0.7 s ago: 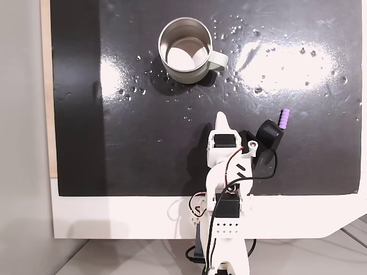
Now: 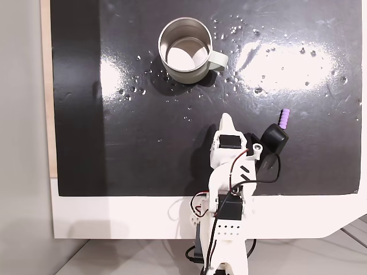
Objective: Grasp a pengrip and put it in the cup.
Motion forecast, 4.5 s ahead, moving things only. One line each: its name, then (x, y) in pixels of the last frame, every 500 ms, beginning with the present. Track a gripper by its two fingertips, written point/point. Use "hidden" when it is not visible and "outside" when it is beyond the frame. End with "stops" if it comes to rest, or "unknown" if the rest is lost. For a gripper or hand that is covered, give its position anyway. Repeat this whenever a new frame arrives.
gripper: (229, 119)/(229, 119) (262, 111)/(262, 111) (306, 107)/(306, 106) (297, 120)/(288, 113) (295, 127)/(282, 118) (290, 124)/(278, 115) (286, 124)/(283, 122) (295, 117)/(294, 117) (268, 74)/(268, 74) (210, 46)/(210, 46)

